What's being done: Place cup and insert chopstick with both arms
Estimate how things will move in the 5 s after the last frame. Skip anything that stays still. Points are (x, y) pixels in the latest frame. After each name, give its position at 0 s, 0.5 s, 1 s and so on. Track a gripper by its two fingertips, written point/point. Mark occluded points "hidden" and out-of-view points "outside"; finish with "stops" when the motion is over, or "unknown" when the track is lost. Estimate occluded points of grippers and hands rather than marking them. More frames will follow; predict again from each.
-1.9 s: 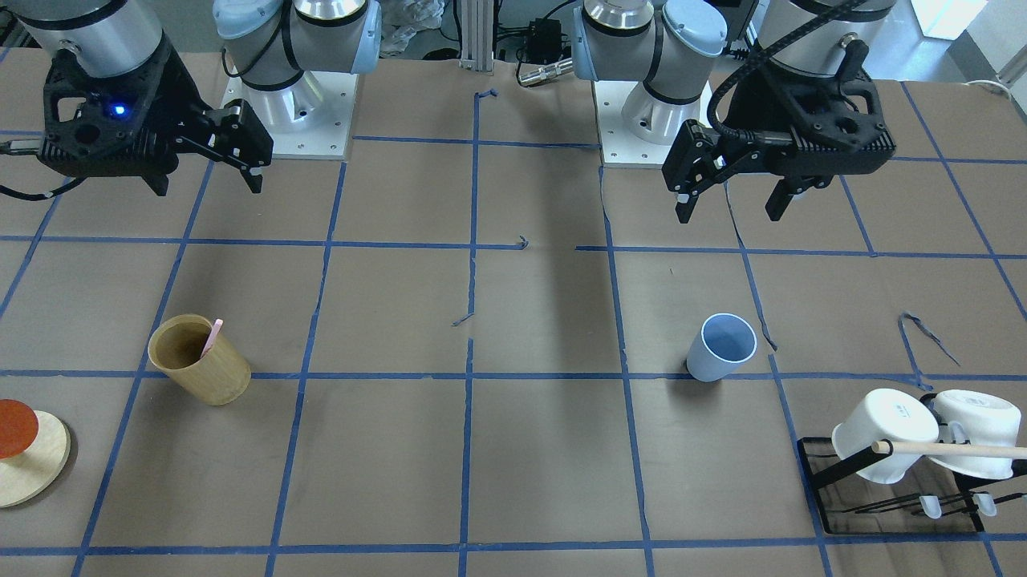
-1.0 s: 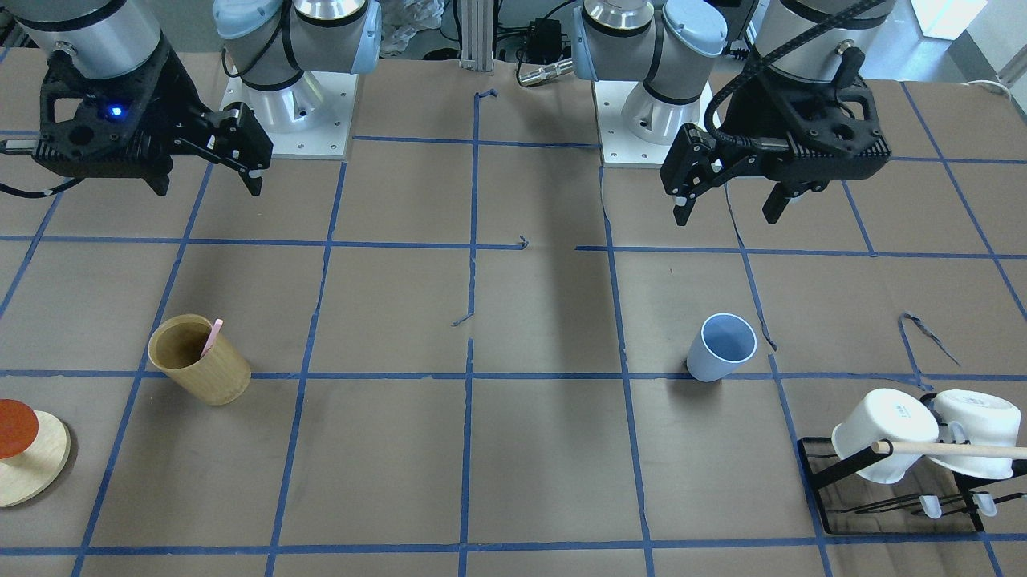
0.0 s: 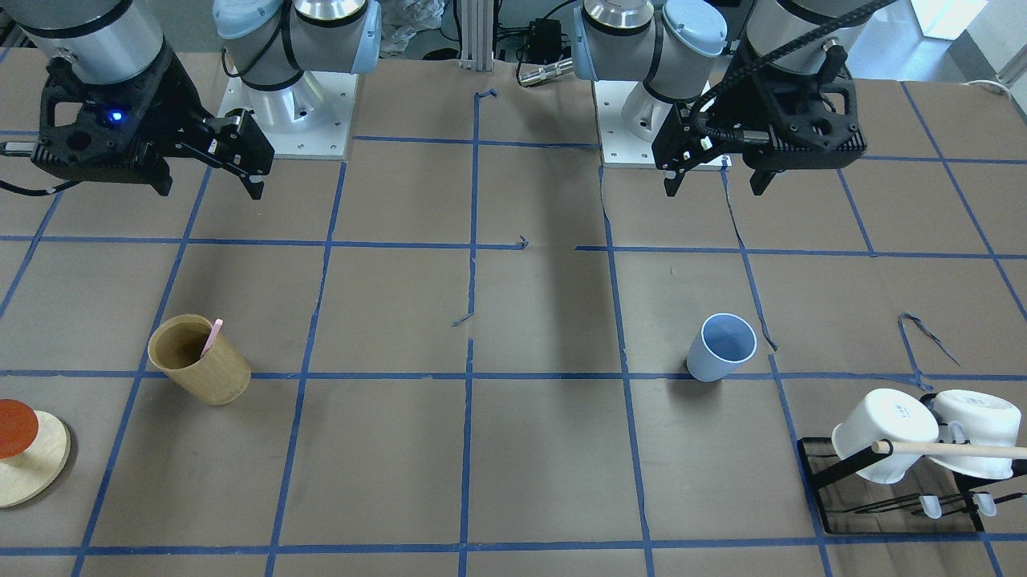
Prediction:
light blue cup: (722, 346) (722, 346) (722, 346) (722, 346) (722, 346) (722, 346) (697, 344) (642, 339) (581, 336) (503, 348) (488, 370)
pink chopstick: (207, 351) (207, 351) (207, 351) (207, 351) (207, 351) (207, 351) (207, 351) (207, 351) (207, 351) (206, 347) (204, 330)
robot's left gripper: (749, 190)/(671, 191) (747, 189)/(669, 191) (766, 209)/(688, 206) (823, 298)/(754, 292) (801, 335)/(740, 330) (772, 341)/(726, 337) (749, 343)/(743, 342) (734, 340)/(731, 340) (605, 322)/(602, 323) (525, 340)/(522, 341) (501, 375)/(498, 376)
robot's right gripper: (256, 194)/(172, 189) (255, 196)/(172, 188) (221, 207)/(140, 194) (157, 253)/(97, 227) (185, 317)/(150, 276) (207, 356)/(188, 302) (227, 373)/(213, 314) (245, 356)/(236, 316) (245, 346)/(238, 317) (241, 341)/(235, 318) (223, 313)/(221, 307)

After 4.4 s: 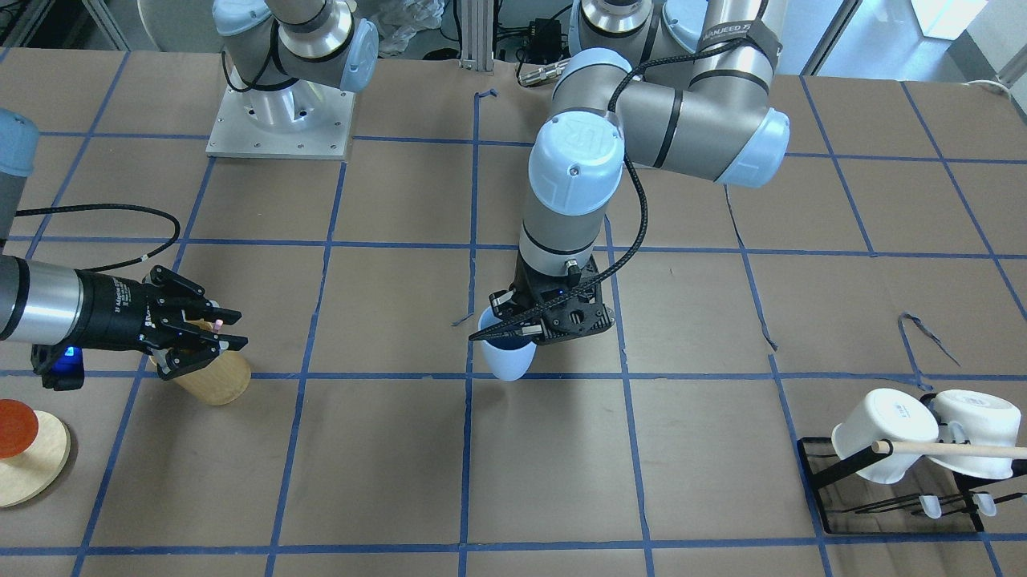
light blue cup: (507, 343) (492, 365) (476, 387) (462, 407) stops
pink chopstick: (207, 351) (205, 335) (203, 318) (201, 300) (209, 271) (221, 243) (333, 259) (409, 308) (472, 355) (477, 363) (481, 372)
robot's left gripper: (537, 329)/(534, 330) (505, 369)/(501, 369) (494, 391)/(491, 392) (492, 394)/(488, 395) (498, 382)/(467, 389) (601, 359)/(528, 361) (736, 284)/(652, 276) (749, 232)/(666, 225) (743, 221)/(664, 219) stops
robot's right gripper: (243, 343)/(237, 317) (224, 318)/(222, 311) (224, 301)/(223, 295) (222, 254)/(221, 248) (213, 221)/(212, 215) (258, 208)/(256, 201) (355, 216)/(354, 210) (474, 294)/(472, 287) (505, 322)/(503, 315) (516, 319)/(514, 312) (517, 329)/(511, 306)

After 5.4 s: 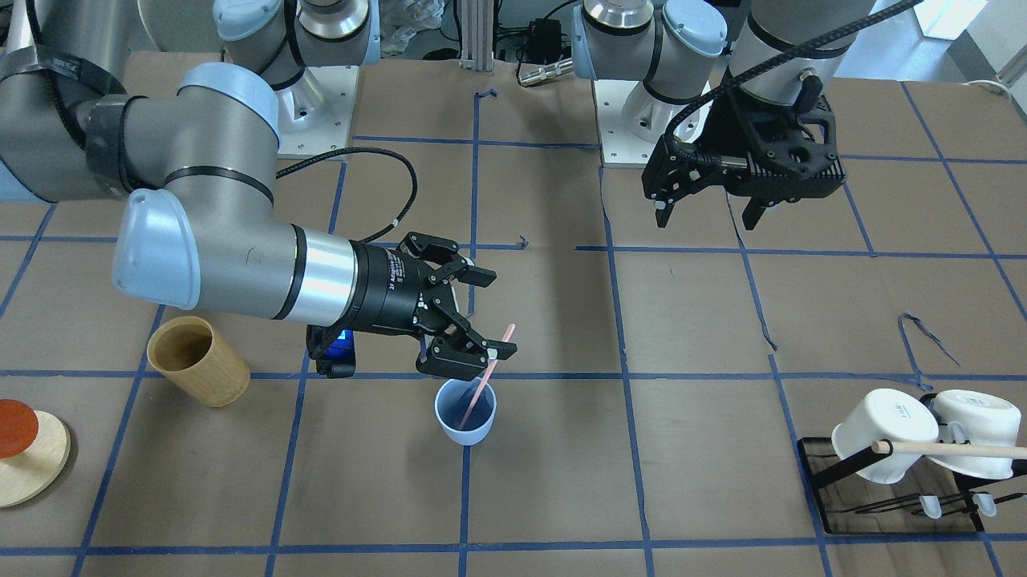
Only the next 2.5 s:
robot's right gripper: (511, 348)/(494, 285) (436, 344)/(417, 279) (343, 304)/(294, 261) (289, 269)/(210, 252) (257, 247)/(170, 248) (239, 239)/(151, 242)

